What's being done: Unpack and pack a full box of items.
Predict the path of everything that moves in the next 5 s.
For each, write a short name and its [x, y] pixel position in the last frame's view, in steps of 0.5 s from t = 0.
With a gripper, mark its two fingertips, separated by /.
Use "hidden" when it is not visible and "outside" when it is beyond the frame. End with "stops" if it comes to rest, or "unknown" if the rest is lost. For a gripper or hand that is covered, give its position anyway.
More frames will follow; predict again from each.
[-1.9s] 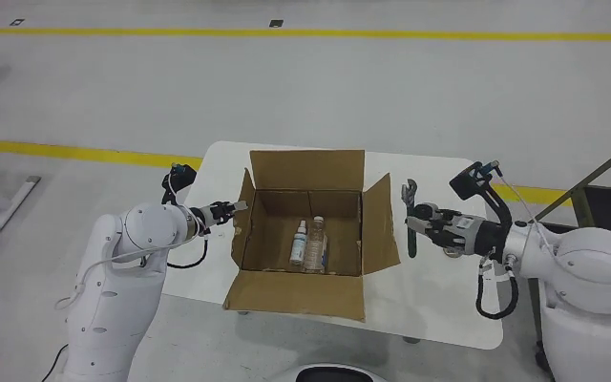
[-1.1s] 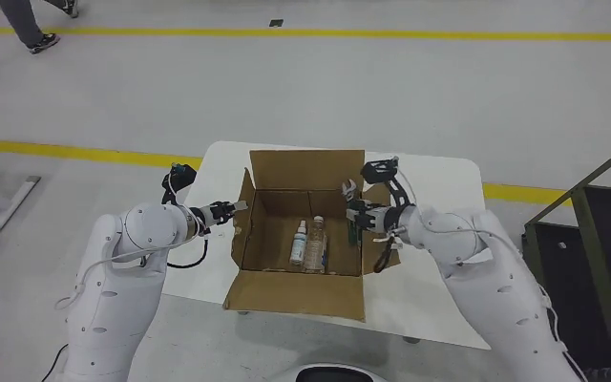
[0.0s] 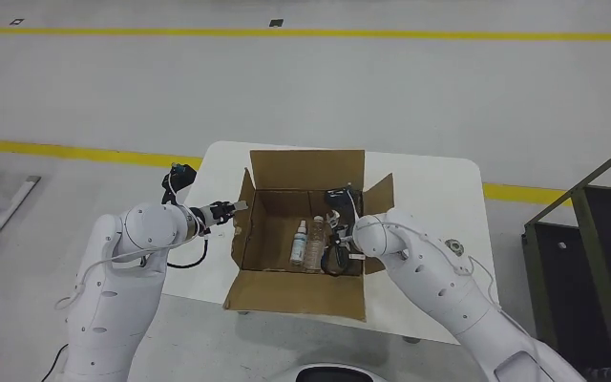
round metal flange: [453, 248] [453, 248] [453, 248] [453, 248] [453, 248] [453, 248] [453, 248] [453, 248] [453, 248] [451, 246] [450, 203]
robot's right gripper: [332, 238]/[340, 236] [331, 231]/[337, 230] [396, 174]/[397, 174] [504, 223]/[505, 223] [490, 242]/[490, 241] [470, 242]/[471, 241] [450, 247]/[474, 239] [445, 247]/[464, 240] [446, 249]/[461, 243] [447, 245]/[455, 242] [446, 203]/[454, 199]

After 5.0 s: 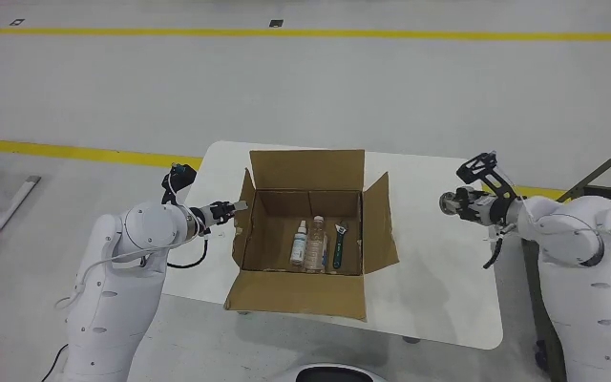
green-handled adjustable wrench: [339, 245] [339, 245] [339, 245] [339, 245] [339, 245] [339, 245] [340, 246] [340, 246] [340, 245] [361, 242] [375, 246]
round metal flange: [450, 203] [414, 212] [386, 206] [332, 213] [327, 230] [337, 248] [340, 256] [340, 256] [340, 254] [362, 252] [375, 255]
brown cardboard box: [306, 232] [306, 232] [306, 232] [306, 232] [306, 232] [306, 232] [306, 232] [306, 232] [308, 231] [335, 230] [351, 232]
white spray bottle: [299, 244] [299, 244] [299, 244] [299, 244] [298, 244] [296, 244] [297, 244] [298, 244] [298, 244] [319, 241] [333, 241]
clear plastic water bottle: [316, 246] [316, 246] [316, 246] [316, 246] [315, 246] [314, 246] [315, 246] [315, 246] [315, 246] [336, 244] [350, 245]
robot's right gripper: [446, 203]/[454, 199] [412, 214]/[418, 206] [390, 209]/[395, 200] [321, 212]/[325, 203] [318, 245]/[321, 237] [318, 258]/[328, 238] [307, 207]/[328, 171] [386, 207]/[406, 185] [374, 209]/[388, 202] [410, 195]/[411, 194] [425, 207]/[433, 206]

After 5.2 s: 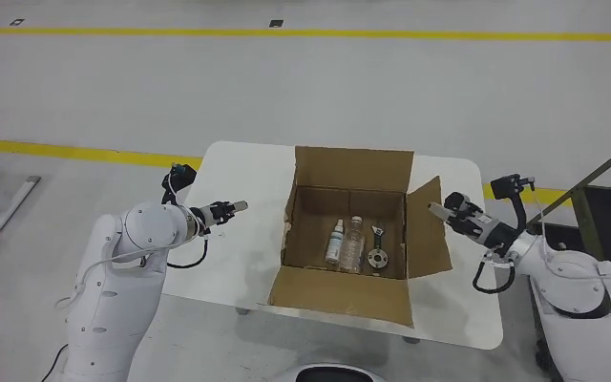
green-handled adjustable wrench: [377, 249] [368, 249] [365, 247] [370, 250] [373, 253] [373, 253] [373, 253] hidden hidden hidden hidden
brown cardboard box: [353, 234] [337, 237] [344, 245] [351, 245] [355, 243] [353, 243] [350, 243] [350, 243] [350, 243] [349, 243] [344, 244]
white spray bottle: [335, 243] [328, 247] [307, 254] [308, 253] [313, 252] [314, 252] [314, 252] [314, 252] [314, 252] hidden hidden
clear plastic water bottle: [352, 246] [345, 250] [331, 255] [342, 255] [352, 255] [351, 255] [353, 255] [353, 255] [353, 255] [352, 255] [347, 256]
robot's left gripper: [204, 224]/[248, 203] [204, 224]/[248, 203] [204, 224]/[248, 203] [204, 224]/[248, 203] [204, 224]/[248, 203] [204, 224]/[248, 203] [208, 225]/[252, 206] [264, 234]/[281, 233] [295, 234]/[296, 234] [299, 238]/[299, 238] [277, 219]/[307, 223]
robot's right gripper: [428, 207]/[449, 200] [418, 214]/[434, 206] [416, 201]/[417, 200] [434, 202]/[435, 202] [457, 201]/[489, 197] [410, 207]/[427, 202] [386, 217]/[386, 217] [380, 211]/[381, 211] [397, 210]/[397, 210] [413, 207]/[414, 207] [406, 210]/[406, 210]

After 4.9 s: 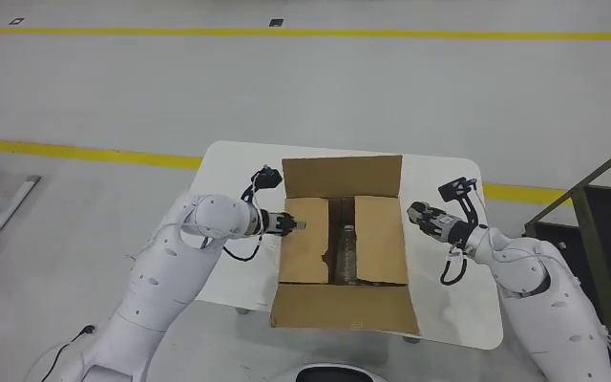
brown cardboard box: [344, 244] [344, 244] [344, 244] [344, 244] [344, 244] [344, 243] [344, 237] [345, 230] stops
robot's left gripper: [285, 224]/[307, 226] [259, 219]/[299, 231] [257, 220]/[288, 264] [256, 225]/[281, 277] [243, 232]/[264, 292] [269, 269]/[277, 336] [284, 253]/[299, 318] [260, 204]/[297, 252] [269, 207]/[303, 250] [267, 206]/[301, 249] [263, 202]/[298, 243]
robot's right gripper: [406, 210]/[407, 210] [401, 210]/[402, 209] [398, 213]/[398, 213] [394, 217]/[394, 217] [391, 217]/[391, 217] [394, 218]/[394, 218] [394, 221]/[394, 221] [405, 205]/[405, 205] [423, 154]/[423, 154] [400, 144]/[400, 144] [385, 149]/[385, 149]

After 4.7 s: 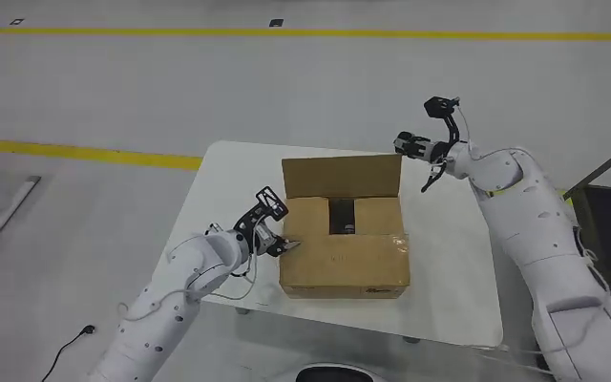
brown cardboard box: [345, 229] [345, 234] [345, 239] [345, 246] stops
robot's left gripper: [265, 204]/[300, 246] [261, 201]/[297, 241] [261, 202]/[297, 240] [260, 203]/[296, 241] [260, 212]/[296, 250] [257, 211]/[292, 247] [255, 208]/[291, 243] [245, 221]/[281, 256] [240, 215]/[279, 248] [248, 215]/[284, 253] [255, 214]/[291, 250]
robot's right gripper: [393, 142]/[393, 142] [383, 157]/[383, 157] [385, 164]/[386, 164] [384, 194]/[384, 194] [371, 217]/[372, 216] [355, 225]/[356, 225] [354, 225]/[354, 225] [350, 220]/[351, 220] [347, 217]/[348, 217] [342, 222]/[342, 221] [332, 230]/[332, 230]

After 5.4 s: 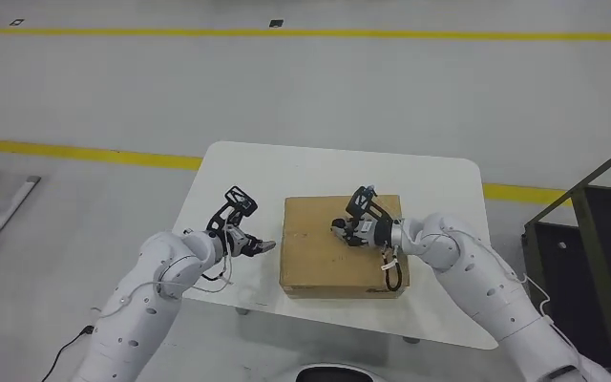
robot's left gripper: [238, 215]/[275, 247] [245, 228]/[278, 261] [254, 219]/[286, 251] [244, 200]/[281, 230] [241, 190]/[281, 220] [250, 195]/[288, 222] [268, 207]/[300, 237] [264, 204]/[300, 226] [278, 206]/[298, 218] [286, 209]/[286, 209] [288, 207]/[288, 208]

